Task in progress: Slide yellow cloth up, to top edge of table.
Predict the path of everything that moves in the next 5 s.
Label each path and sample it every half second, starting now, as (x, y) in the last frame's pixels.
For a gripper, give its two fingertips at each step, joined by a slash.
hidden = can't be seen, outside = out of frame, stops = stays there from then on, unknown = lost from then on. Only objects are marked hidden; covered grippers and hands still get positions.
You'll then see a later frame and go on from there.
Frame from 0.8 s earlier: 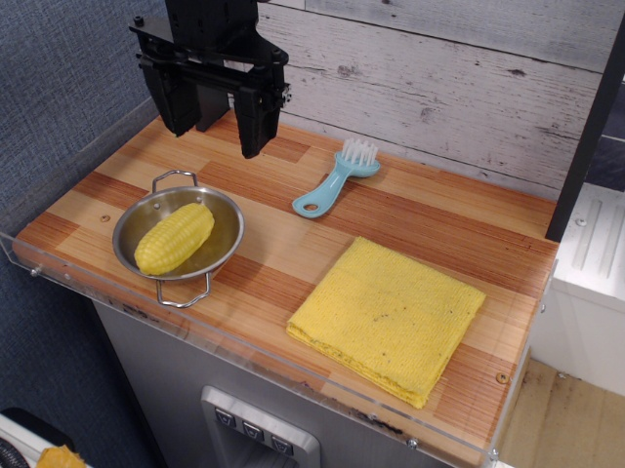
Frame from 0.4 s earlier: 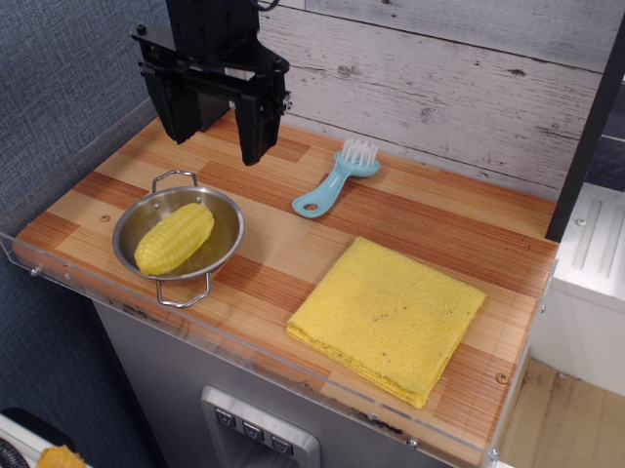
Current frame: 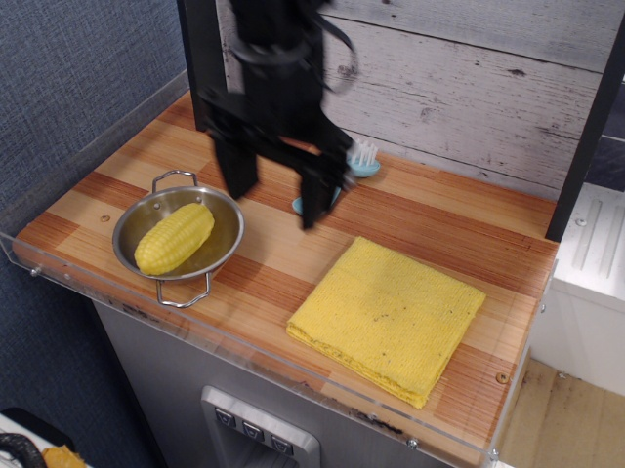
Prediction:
yellow cloth: (387, 318) (387, 318) (387, 318) (384, 319) (383, 320) (383, 320) (397, 300) (414, 274) (429, 241) (442, 219) (449, 214)
black robot gripper: (238, 198)/(310, 228) (307, 278)/(380, 315) (342, 313)/(417, 349) (332, 318)/(405, 356) (331, 323)/(400, 360) (332, 324)/(399, 360) (347, 306)/(414, 340) (366, 281)/(432, 312) (384, 249)/(449, 273) (398, 230)/(462, 249) (405, 223)/(470, 243)

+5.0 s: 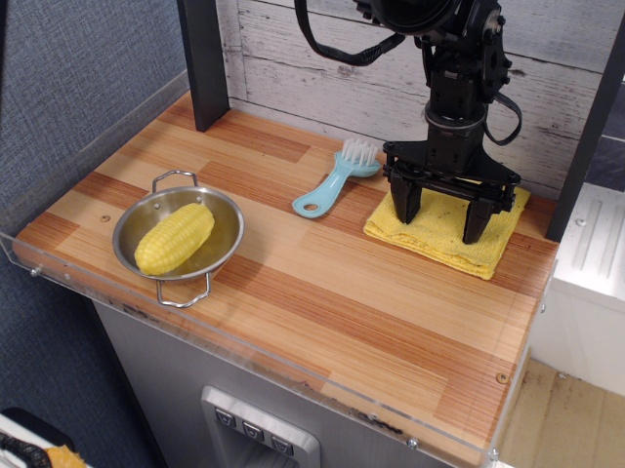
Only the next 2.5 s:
black robot gripper: (405, 223)/(470, 243) (422, 192)/(493, 211) (440, 102)/(520, 118) (397, 83)/(479, 102) (314, 113)/(394, 137) (247, 137)/(325, 166)

